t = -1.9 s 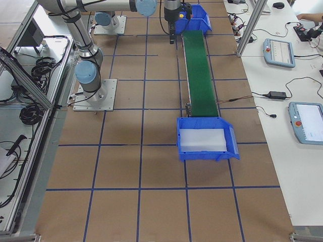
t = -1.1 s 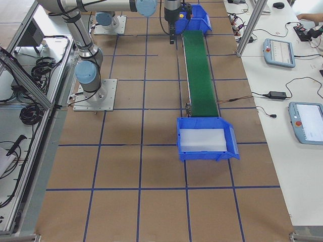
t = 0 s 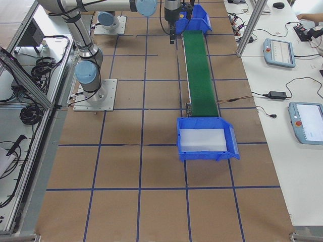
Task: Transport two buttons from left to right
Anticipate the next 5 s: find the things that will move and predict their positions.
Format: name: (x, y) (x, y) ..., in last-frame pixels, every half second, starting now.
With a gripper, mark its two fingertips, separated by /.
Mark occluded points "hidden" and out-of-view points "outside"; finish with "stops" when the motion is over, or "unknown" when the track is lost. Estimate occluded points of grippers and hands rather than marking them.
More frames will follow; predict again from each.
red push button: hidden hidden hidden hidden hidden hidden hidden hidden (195, 21) (194, 27) (194, 31)
robot's left gripper: (191, 6)/(191, 11) (192, 10)/(192, 15) (192, 12)/(192, 18) (192, 14)/(192, 19) (190, 15)/(191, 20) (191, 15)/(192, 18) (194, 7)/(194, 9) outside (194, 8)/(196, 9) (194, 23)/(196, 25) (194, 26)/(195, 28)

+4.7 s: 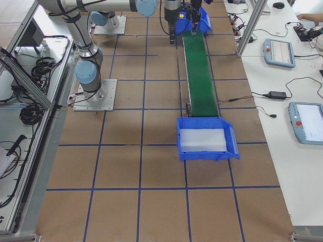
red push button: (194, 31) (194, 32) (195, 32) (195, 34) (196, 34) (196, 35) (196, 36) (196, 37) (197, 39) stops
robot's left gripper: (194, 25)/(196, 27) (194, 26)/(196, 28) (195, 27)/(197, 30) (196, 28)/(197, 31) (196, 26)/(198, 30) (197, 18)/(201, 24) (196, 0)/(199, 5) (189, 2)/(191, 7) (184, 8)/(186, 13) (181, 14)/(182, 19) (179, 16)/(181, 21)

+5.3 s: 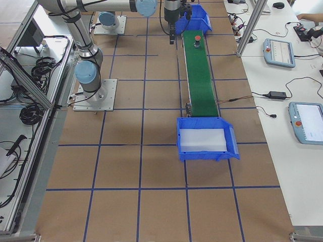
red push button: (197, 41) (198, 43) (198, 44) (198, 46) (198, 47) (198, 48) (198, 50) (199, 51) (199, 52) (199, 54) hidden
yellow push button: hidden hidden hidden hidden hidden hidden (194, 23) (196, 25) (197, 27) (196, 30) hidden
robot's left gripper: (180, 16)/(182, 21) (182, 17)/(183, 19) (185, 12)/(186, 15) (189, 3)/(190, 5) (191, 7)/(193, 10) (193, 17)/(194, 20) (195, 20)/(196, 23) (197, 22)/(198, 24) (198, 24)/(199, 27) (198, 25)/(199, 28) (197, 22)/(200, 28)
robot's right gripper: (171, 34)/(172, 44) (171, 34)/(172, 44) (171, 34)/(172, 44) (171, 34)/(172, 44) (171, 34)/(172, 44) (171, 34)/(172, 44) (172, 34)/(173, 44) (172, 35)/(173, 45) (172, 35)/(173, 45) (171, 35)/(174, 45) (179, 38)/(182, 49)

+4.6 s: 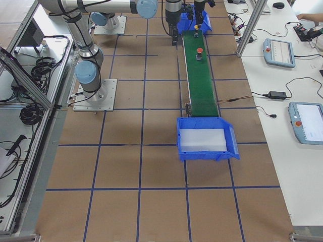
yellow push button: (196, 31) hidden hidden hidden hidden hidden (198, 47) (198, 48) (198, 49) stops
robot's left gripper: (197, 25)/(199, 28) (197, 22)/(200, 28) (197, 15)/(199, 22) (191, 4)/(194, 11) outside/(186, 2) outside outside outside outside stops
robot's right gripper: (171, 35)/(174, 45) (181, 39)/(183, 50) (199, 60)/(203, 72) (206, 85)/(210, 98) (203, 90)/(209, 102) (199, 94)/(211, 104) (199, 97)/(213, 101) (198, 98)/(213, 98) stops

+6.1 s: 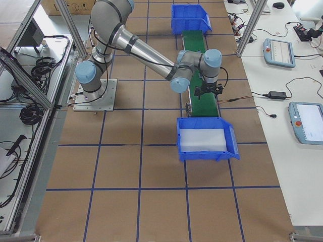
red push button: hidden hidden hidden hidden hidden hidden (204, 83) (204, 84) (205, 85) (205, 87) (208, 91)
robot's right gripper: (200, 98)/(215, 97) (200, 94)/(215, 93) (199, 94)/(213, 93) (198, 95)/(212, 94) (198, 94)/(213, 93) (198, 91)/(213, 90) (199, 87)/(213, 86) (199, 86)/(213, 85) (199, 86)/(213, 86) (199, 87)/(212, 86) (202, 90)/(209, 89)

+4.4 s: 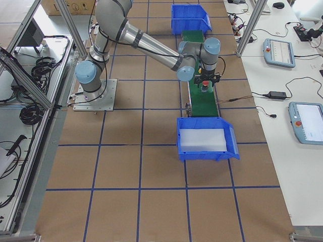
red push button: (205, 86) (208, 91) (211, 95) (214, 100) (210, 123) (207, 136) (205, 140) (203, 145) stops
yellow push button: (201, 69) (202, 70) (202, 72) (202, 73) (202, 74) (202, 76) (203, 77) (203, 79) hidden hidden hidden
robot's right gripper: (199, 87)/(212, 86) (202, 90)/(209, 89) (207, 89)/(214, 89) (212, 103)/(219, 103) (208, 125)/(216, 125) (204, 144)/(211, 143) (201, 147)/(209, 146) (199, 148)/(207, 147) (197, 147)/(214, 144) (203, 125)/(220, 122) (206, 100)/(222, 98)

